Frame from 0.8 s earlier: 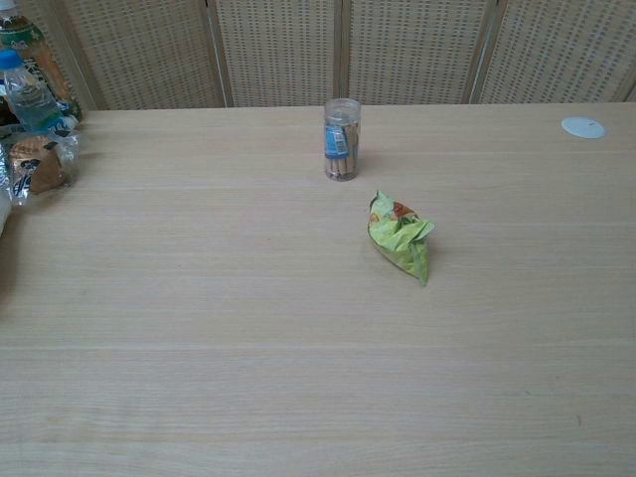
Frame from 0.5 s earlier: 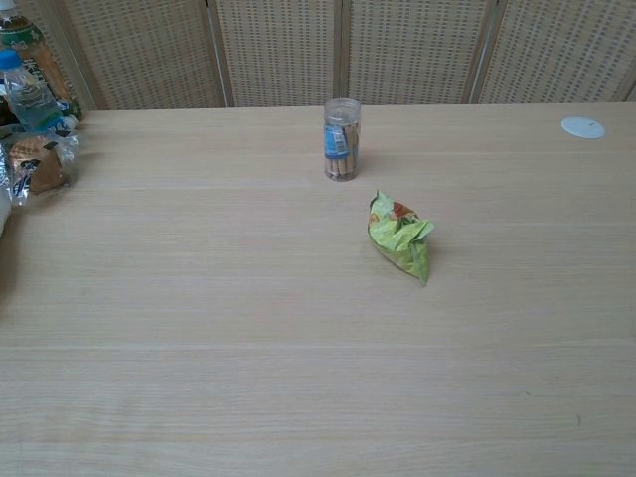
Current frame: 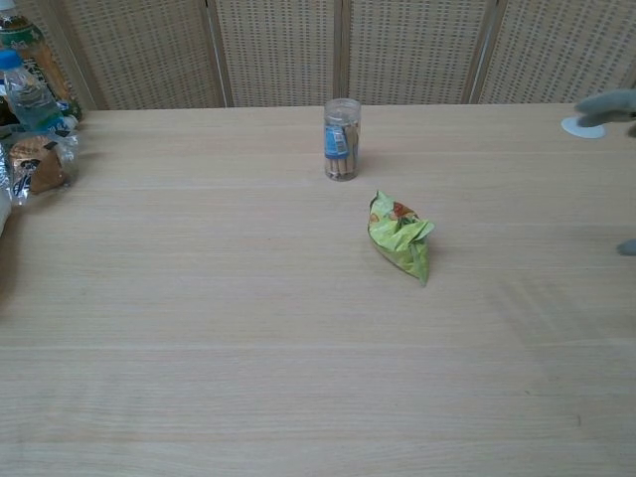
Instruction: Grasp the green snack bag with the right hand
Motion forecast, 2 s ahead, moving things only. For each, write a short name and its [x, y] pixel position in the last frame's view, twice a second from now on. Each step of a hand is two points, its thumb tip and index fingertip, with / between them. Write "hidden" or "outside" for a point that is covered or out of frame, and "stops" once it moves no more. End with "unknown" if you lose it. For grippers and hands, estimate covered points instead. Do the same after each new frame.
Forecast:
right robot hand: [618, 248]/[575, 107] [435, 268]/[405, 164] [410, 267]/[393, 179] [387, 262]/[383, 191] [378, 246]/[382, 190]

